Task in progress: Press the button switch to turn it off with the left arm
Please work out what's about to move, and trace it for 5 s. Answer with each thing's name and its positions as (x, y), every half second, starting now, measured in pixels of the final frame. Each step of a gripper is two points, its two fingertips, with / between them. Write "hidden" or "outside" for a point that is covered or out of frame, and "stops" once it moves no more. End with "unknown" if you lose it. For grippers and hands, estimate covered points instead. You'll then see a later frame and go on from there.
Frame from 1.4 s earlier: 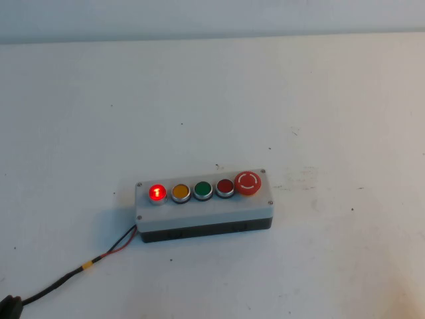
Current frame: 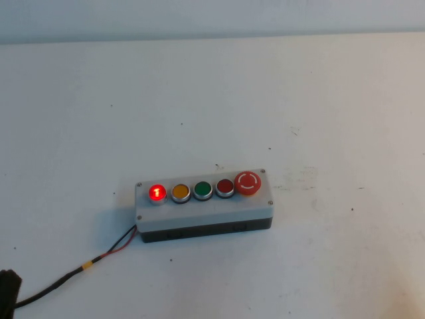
robot's left gripper: (14, 281)/(14, 281) (19, 263)/(19, 263) (91, 214)/(91, 214) (161, 186)/(161, 186) (161, 190)/(161, 190) (162, 192)/(162, 192) (163, 193)/(163, 193) (168, 184)/(168, 184) (121, 144)/(121, 144) (63, 229)/(63, 229) (52, 245)/(52, 245)

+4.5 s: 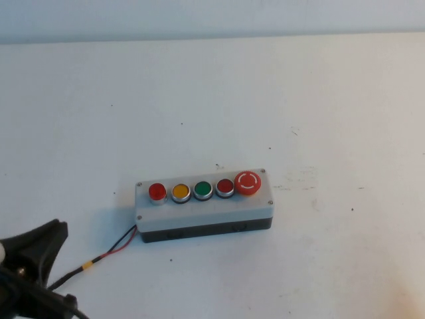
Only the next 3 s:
robot's left gripper: (63, 229)/(63, 229) (52, 245)/(52, 245) (0, 252)/(0, 252) (12, 307)/(12, 307) stops

